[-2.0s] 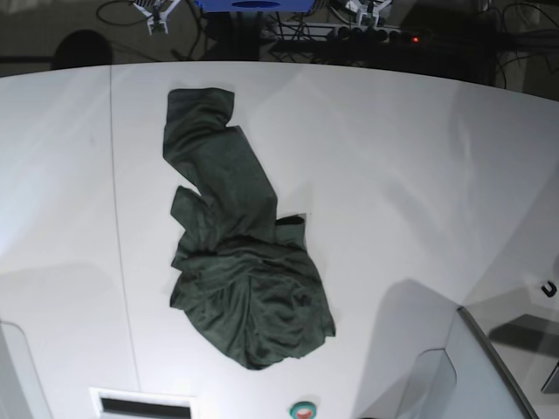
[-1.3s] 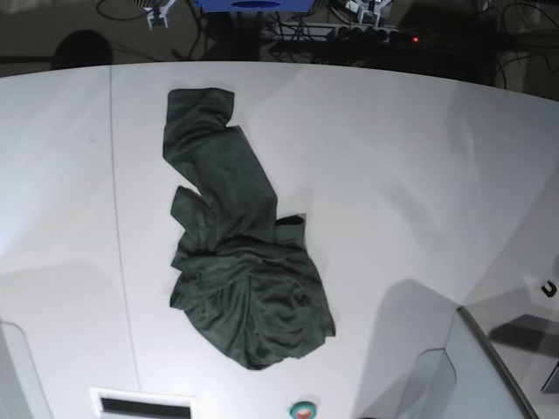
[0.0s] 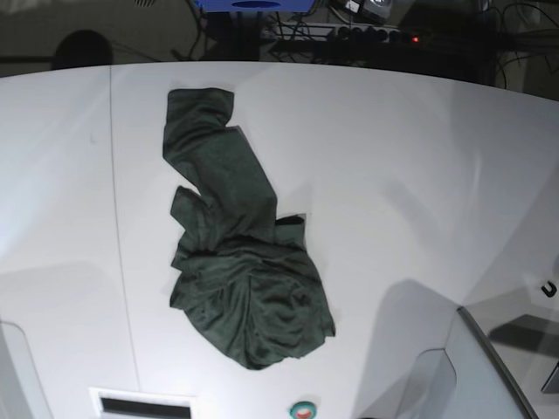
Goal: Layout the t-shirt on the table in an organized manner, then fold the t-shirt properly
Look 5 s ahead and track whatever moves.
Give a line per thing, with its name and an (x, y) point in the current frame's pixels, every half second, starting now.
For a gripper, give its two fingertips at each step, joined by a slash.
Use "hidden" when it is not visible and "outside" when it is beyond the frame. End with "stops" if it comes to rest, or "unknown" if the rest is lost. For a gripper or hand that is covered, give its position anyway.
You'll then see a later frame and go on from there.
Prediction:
dark green t-shirt: (243, 247) (243, 247) (243, 247) (243, 247) (245, 249) (259, 259) (310, 248) (367, 213) stops
robot's left gripper: outside (375, 43)/(375, 43) (310, 149)/(310, 149) (266, 147)/(236, 134) (230, 150)/(202, 136) (321, 200)/(319, 199) (511, 173)/(508, 173) (513, 157)/(511, 157) (503, 133)/(501, 134) (499, 122)/(498, 122) (500, 121)/(498, 122)
robot's right gripper: outside (139, 51)/(139, 51) (155, 121)/(121, 122) (117, 134)/(85, 135) (101, 137)/(69, 138) (104, 139)/(73, 140) (132, 163)/(101, 168) (253, 155)/(226, 175) (301, 197)/(279, 220) (320, 193)/(299, 216) (340, 202)/(318, 226)

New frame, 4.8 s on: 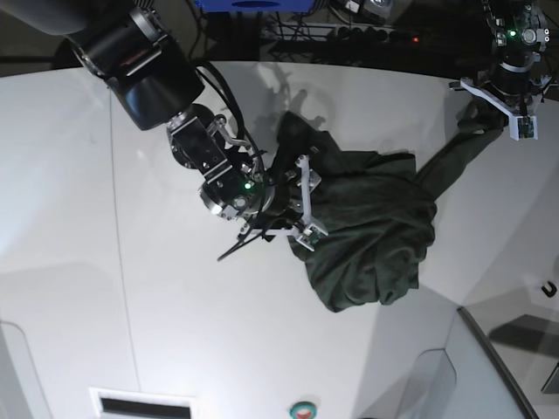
dark green t-shirt: (367, 211) (367, 211) (367, 211) (367, 211) (367, 211) (367, 211) (345, 215) (309, 220) (293, 209) (291, 188) (291, 188)
robot's right gripper: (322, 192)/(301, 215) (293, 229)/(263, 250) (323, 214)/(293, 234) (302, 231)/(302, 231) (248, 266)/(231, 275) (317, 213)/(286, 235) (300, 220)/(300, 221) (177, 312)/(176, 312) (104, 317)/(88, 316) (290, 236)/(257, 267) (290, 207)/(266, 227)

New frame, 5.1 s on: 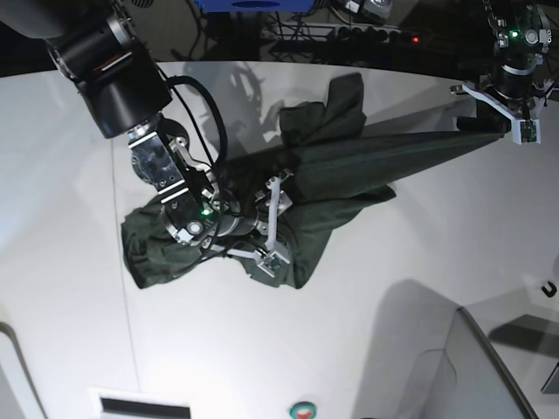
dark green t-shirt: (291, 188) (291, 188) (267, 214) (278, 234) (289, 241) (288, 242) (288, 240) (288, 238) (264, 230) (256, 228) (251, 227)
robot's left gripper: (501, 128)/(499, 128) (501, 128)/(499, 128) (503, 130)/(501, 130) (497, 133)/(495, 133) (478, 130)/(476, 129) (464, 118)/(462, 118) (464, 117)/(462, 116) (464, 118)/(462, 118) (397, 116)/(395, 115) (272, 117)/(271, 115) (214, 98)/(213, 96)
robot's right gripper: (291, 209)/(267, 229) (269, 236)/(268, 237) (213, 364)/(211, 365) (262, 403)/(245, 413) (210, 344)/(175, 363) (198, 224)/(163, 237) (209, 218)/(175, 227) (184, 216)/(181, 217) (134, 214)/(131, 215) (132, 208)/(129, 209) (132, 206)/(129, 207)

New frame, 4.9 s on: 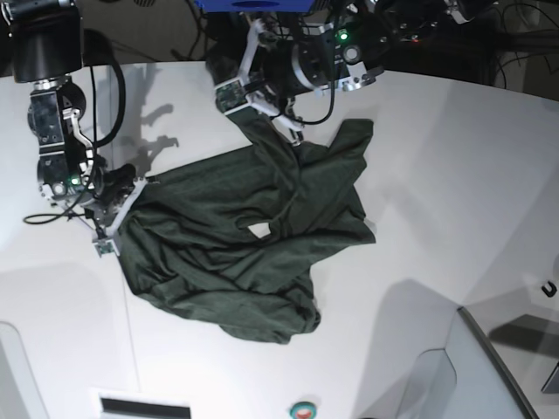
dark green t-shirt: (253, 226) (240, 230) (231, 227) (226, 226) (222, 227) (223, 230) (232, 222) (242, 214) (245, 211) stops
robot's left gripper: (226, 90)/(226, 88) (170, 131)/(169, 129) (167, 157)/(150, 126) (239, 206)/(197, 154) (317, 174)/(317, 173) (374, 172)/(374, 172) (406, 164)/(406, 164) (425, 183)/(425, 183) (475, 119)/(463, 116) (463, 99)/(452, 98) (451, 121)/(440, 121)
robot's right gripper: (132, 209)/(129, 209) (107, 198)/(104, 198) (105, 207)/(95, 208) (107, 223)/(78, 225) (172, 194)/(171, 195) (120, 185)/(119, 185) (105, 189)/(105, 190) (110, 223)/(70, 213) (125, 214)/(101, 205) (120, 216)/(115, 214) (112, 210)/(112, 210)

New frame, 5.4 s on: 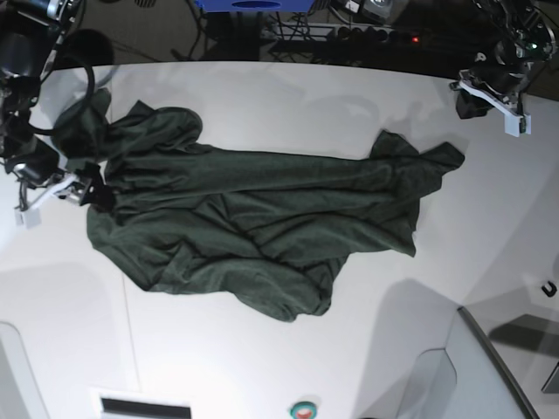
dark green t-shirt: (245, 211) (245, 211) (245, 211) (245, 211) (245, 211) (246, 211) (248, 207) (248, 230) (250, 251) (255, 258) (255, 258)
robot's left gripper: (470, 114)/(460, 115) (473, 113)/(463, 115) (495, 138)/(479, 140) (492, 176)/(462, 166) (457, 183)/(430, 167) (440, 168)/(439, 167) (484, 190)/(483, 190) (486, 191)/(484, 190) (455, 385)/(437, 383) (468, 274)/(437, 268) (461, 155)/(455, 154)
robot's right gripper: (114, 214)/(82, 202) (127, 232)/(104, 214) (121, 206)/(120, 205) (121, 206)/(120, 205) (121, 206)/(119, 205) (121, 207)/(119, 206) (90, 223)/(88, 223) (51, 235)/(49, 236) (124, 385)/(76, 388) (91, 269)/(50, 281) (87, 168)/(46, 180)

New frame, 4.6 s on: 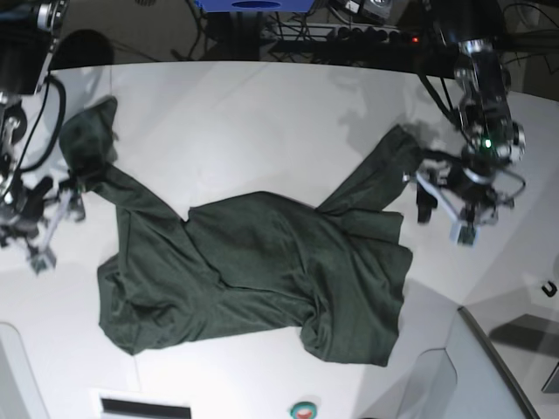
dark green t-shirt: (255, 258) (255, 258) (255, 259) (269, 276) (273, 280) (273, 280) (273, 280) (273, 280) (273, 281) (272, 276) (270, 272)
robot's left gripper: (459, 230)/(427, 224) (467, 152)/(466, 152) (467, 144)/(466, 144) (465, 147)/(464, 147) (465, 147)/(465, 147) (463, 154)/(462, 154) (446, 152)/(446, 152) (440, 180)/(403, 177) (391, 159)/(390, 158) (416, 85)/(415, 84) (321, 93)/(320, 91)
robot's right gripper: (88, 226)/(48, 241) (99, 167)/(56, 178) (87, 157)/(84, 157) (144, 387)/(141, 388) (144, 345)/(102, 363) (143, 273)/(107, 273) (127, 278)/(92, 271) (113, 255)/(75, 255) (113, 247)/(75, 247) (119, 233)/(80, 234) (127, 224)/(88, 225)

